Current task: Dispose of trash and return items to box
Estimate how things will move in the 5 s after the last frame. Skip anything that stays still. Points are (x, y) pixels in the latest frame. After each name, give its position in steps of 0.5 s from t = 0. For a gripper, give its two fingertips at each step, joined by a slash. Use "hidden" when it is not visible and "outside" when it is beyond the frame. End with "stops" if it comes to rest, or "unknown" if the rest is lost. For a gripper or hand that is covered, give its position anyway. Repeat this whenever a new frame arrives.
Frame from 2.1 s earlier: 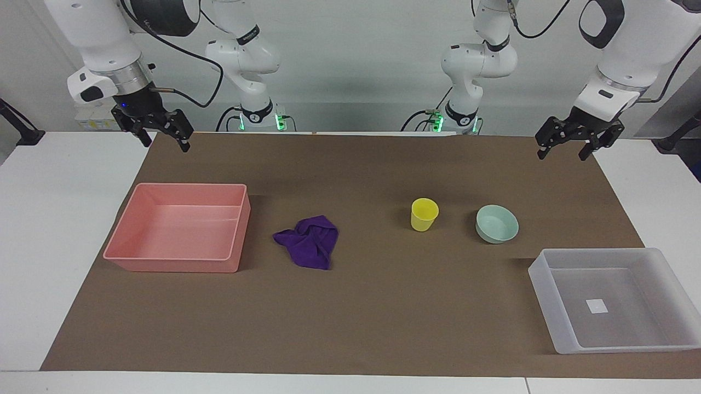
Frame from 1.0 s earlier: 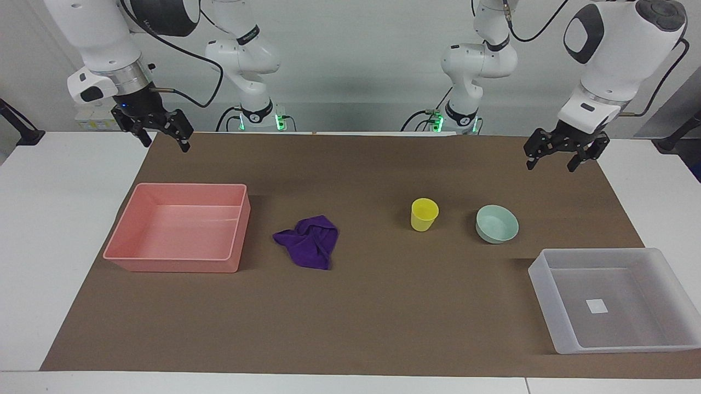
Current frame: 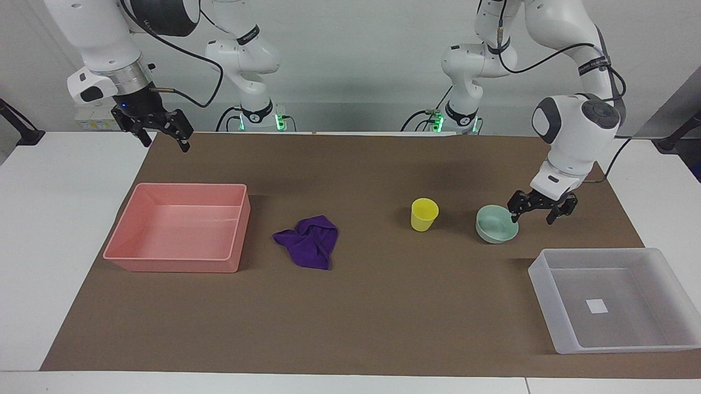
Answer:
purple cloth: (308, 242) (308, 242) (308, 242) (308, 242) (308, 242) (308, 242) (310, 244) (302, 238) (274, 220) (207, 222) (194, 227)
mint green bowl: (497, 223) (497, 223) (492, 223) (497, 227) (529, 231) (572, 253) (611, 288) (613, 310) (605, 314) stops
robot's left gripper: (515, 221)/(548, 222) (503, 232)/(533, 234) (503, 235)/(512, 235) (512, 233)/(513, 234) (549, 234)/(550, 234) (599, 251)/(600, 251) (639, 285)/(640, 284) (629, 311)/(630, 310) (620, 313)/(621, 313) (609, 309)/(632, 304) (583, 277)/(616, 274)
robot's right gripper: (149, 144)/(185, 149) (153, 144)/(189, 149) (170, 158)/(209, 160) (219, 197)/(256, 195) (282, 220)/(315, 217) (287, 242)/(317, 237) (290, 245)/(313, 241) (296, 236)/(301, 235) (269, 213)/(274, 212) (190, 215)/(196, 215) (181, 223)/(186, 223)

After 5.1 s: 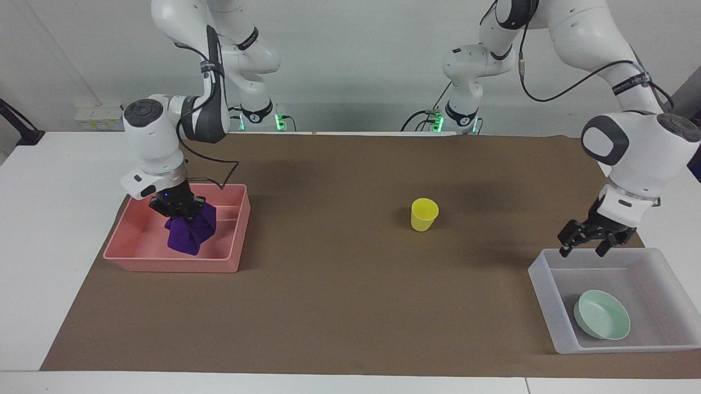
yellow cup: (424, 214) (424, 214) (424, 214) (424, 214) (426, 214) (450, 218) (512, 231) (567, 251) (598, 277) (608, 300) (610, 307)
robot's left gripper: (567, 256)/(600, 255) (501, 219)/(535, 222) (444, 215)/(474, 218) (428, 215)/(455, 219) (430, 218)/(434, 218) (455, 219)/(456, 219) (528, 232)/(528, 232) (588, 247)/(588, 247) (618, 278)/(619, 278) (622, 301)/(623, 301) (619, 305)/(620, 305)
robot's right gripper: (183, 224)/(188, 224) (176, 226)/(194, 227) (179, 215)/(212, 220) (164, 178)/(199, 185) (151, 147)/(187, 155) (151, 138)/(188, 145) stops

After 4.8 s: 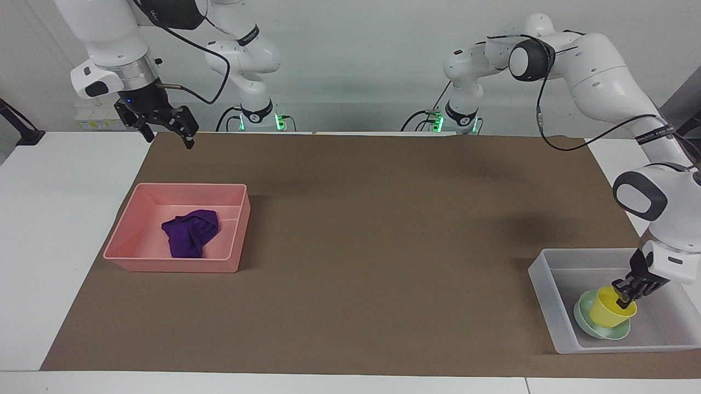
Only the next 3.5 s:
robot's left gripper: (624, 305)/(624, 305) (616, 303)/(619, 303) (611, 294)/(637, 288) (557, 232)/(593, 233) (528, 184)/(566, 188) (528, 151)/(567, 156) (534, 141)/(574, 146) (533, 143)/(572, 148)

